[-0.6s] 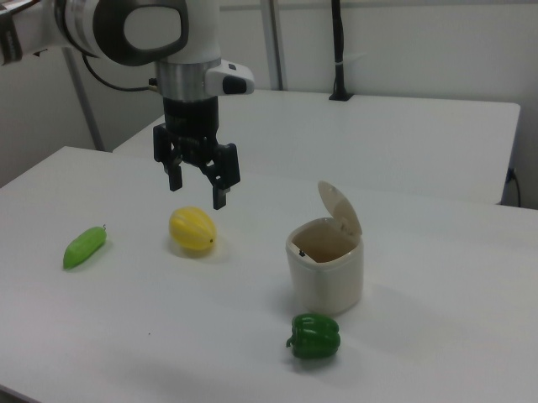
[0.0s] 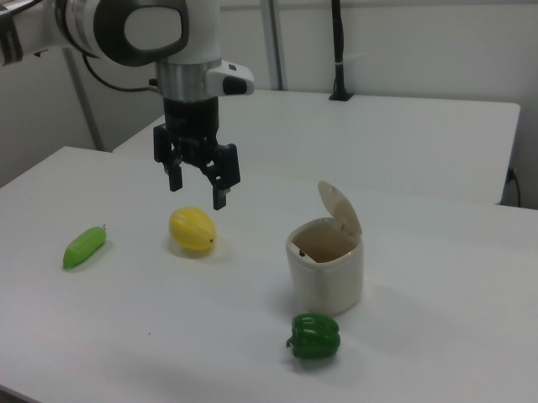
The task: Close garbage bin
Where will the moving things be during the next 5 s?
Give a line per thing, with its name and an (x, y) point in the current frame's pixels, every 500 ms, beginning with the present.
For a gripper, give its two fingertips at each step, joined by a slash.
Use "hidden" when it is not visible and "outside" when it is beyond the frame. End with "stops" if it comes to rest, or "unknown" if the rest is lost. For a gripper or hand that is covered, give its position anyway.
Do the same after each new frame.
cream garbage bin lid: (340, 209) (340, 209) (340, 209) (340, 209) (340, 209) (340, 209) (340, 209) (339, 210) (335, 215) (332, 220) (328, 227)
gripper: (220, 207)/(180, 191) (219, 208)/(181, 192) (211, 211)/(191, 203) (203, 209)/(200, 208) (233, 207)/(231, 206) (296, 198)/(295, 197) (325, 190)/(325, 189) (367, 181)/(366, 181) (373, 182)/(372, 182) (341, 215)/(341, 214) (317, 221)/(317, 221)

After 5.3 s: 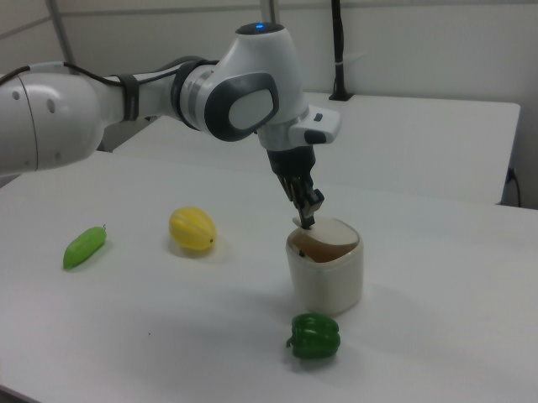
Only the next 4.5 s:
gripper: (311, 226)/(311, 225) (308, 236)/(308, 236) (308, 244)/(308, 244) (308, 247)/(308, 247) (308, 248)/(308, 248) (310, 237)/(310, 237) (289, 209)/(289, 208) (269, 213)/(260, 206) (236, 227)/(205, 209) (226, 226)/(195, 209)

